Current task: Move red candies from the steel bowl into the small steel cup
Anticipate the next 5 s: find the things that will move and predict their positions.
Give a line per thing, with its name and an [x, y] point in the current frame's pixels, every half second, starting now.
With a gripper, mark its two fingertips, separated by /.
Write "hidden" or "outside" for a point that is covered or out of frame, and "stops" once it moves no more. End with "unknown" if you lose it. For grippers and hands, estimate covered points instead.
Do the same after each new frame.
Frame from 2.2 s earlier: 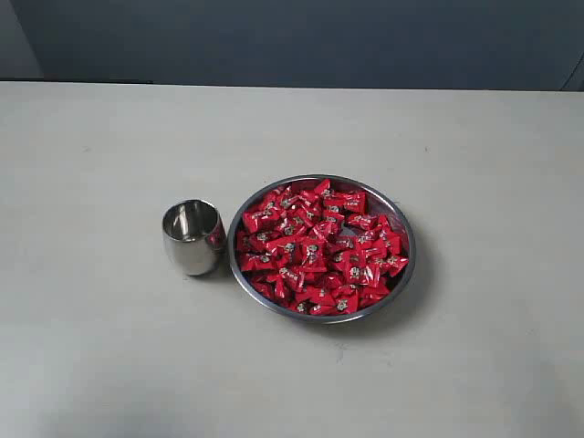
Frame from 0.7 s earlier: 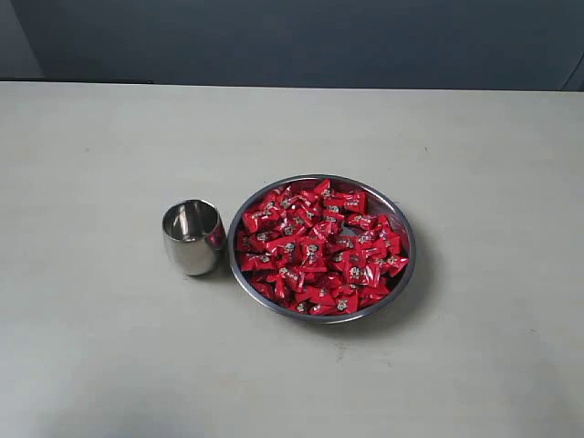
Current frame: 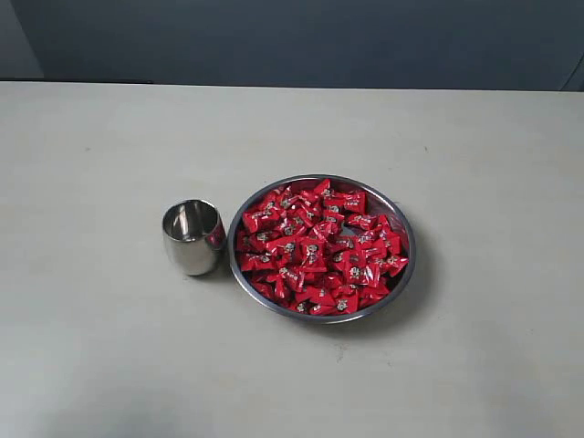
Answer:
robot's right gripper: outside outside outside outside [460, 106]/[460, 106] [327, 170]/[355, 161] [252, 238]/[280, 225] [265, 244]/[293, 230] [265, 262]/[293, 247] [267, 272]/[294, 258] [267, 272]/[294, 258]

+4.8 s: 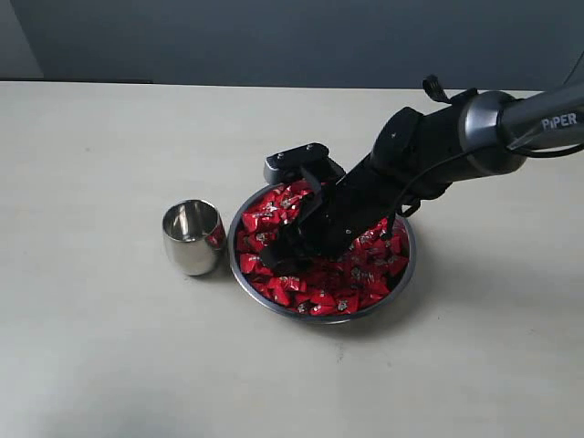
robot's right gripper: [267, 272]/[294, 258] [275, 267]/[285, 262] [272, 248]/[282, 243] [270, 234]/[280, 229] [276, 246]/[286, 241] [279, 239]/[289, 234] [272, 242]/[295, 231] [272, 255]/[294, 243] [273, 257]/[295, 245] [285, 253]/[287, 252] [283, 211]/[284, 210]

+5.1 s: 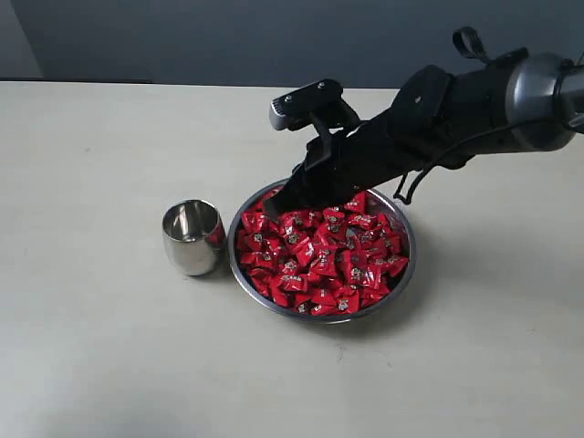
robot's right gripper: [285, 200]/[287, 199] [228, 177]/[229, 176] [172, 199]/[174, 197] [170, 204]/[171, 203] [156, 221]/[179, 200] [160, 185]/[162, 184] [269, 151]/[270, 151] [384, 198]/[385, 198] [365, 238]/[365, 238] [345, 243]/[346, 243] [341, 244]/[341, 244]

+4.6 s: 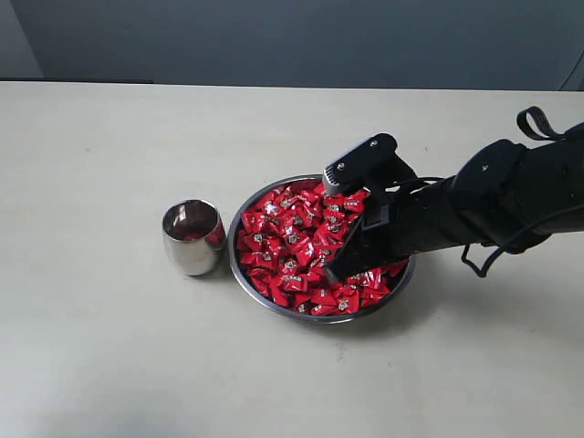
robot's right gripper: [344, 245]/[344, 245] [340, 245]/[341, 244] [325, 252]/[350, 238] [309, 246]/[334, 234] [309, 261]/[334, 249] [301, 260]/[327, 250] [294, 251]/[322, 248] [300, 265]/[328, 262] [306, 265]/[324, 263] [310, 266]/[324, 264] [309, 248]/[323, 245]

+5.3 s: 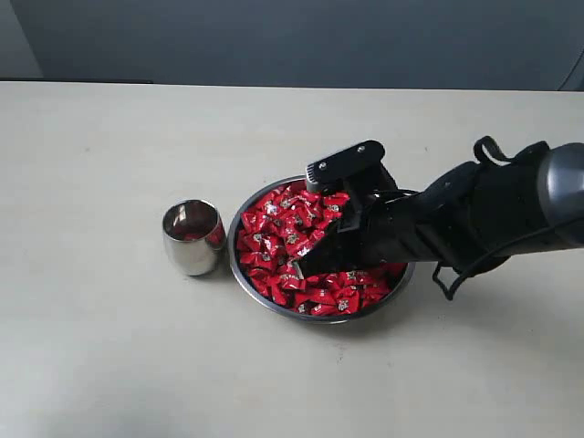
red wrapped candy: hidden [312, 183] [260, 162] [199, 180] [170, 195] [178, 197] [178, 199] [182, 205] [190, 219] [196, 231] [196, 231]
robot's right gripper: [321, 250]/[335, 243] [304, 202]/[318, 193] [253, 179]/[266, 168] [174, 196]/[186, 183] [156, 206]/[168, 193] [170, 209]/[182, 197] [171, 211]/[182, 199] [165, 217]/[189, 192] [184, 200]/[185, 200] [264, 182]/[264, 182] [356, 203]/[356, 203]

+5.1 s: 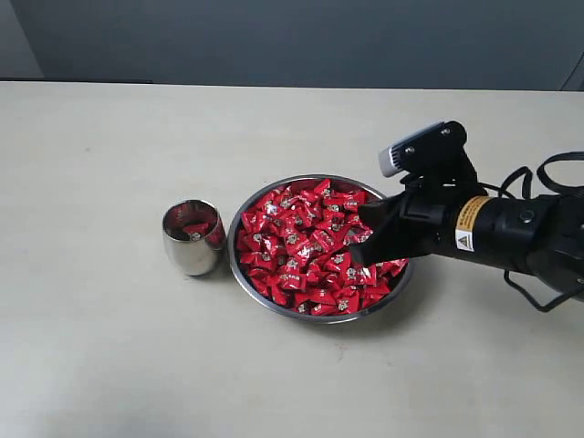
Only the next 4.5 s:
robot's right gripper: [364, 214]/[364, 214] [372, 225]/[372, 225] [366, 247]/[396, 240] [361, 260]/[382, 255] [360, 261]/[381, 257] [359, 265]/[379, 261] [356, 262]/[377, 258] [353, 268]/[374, 264] [352, 259]/[373, 255] [354, 259]/[375, 255]

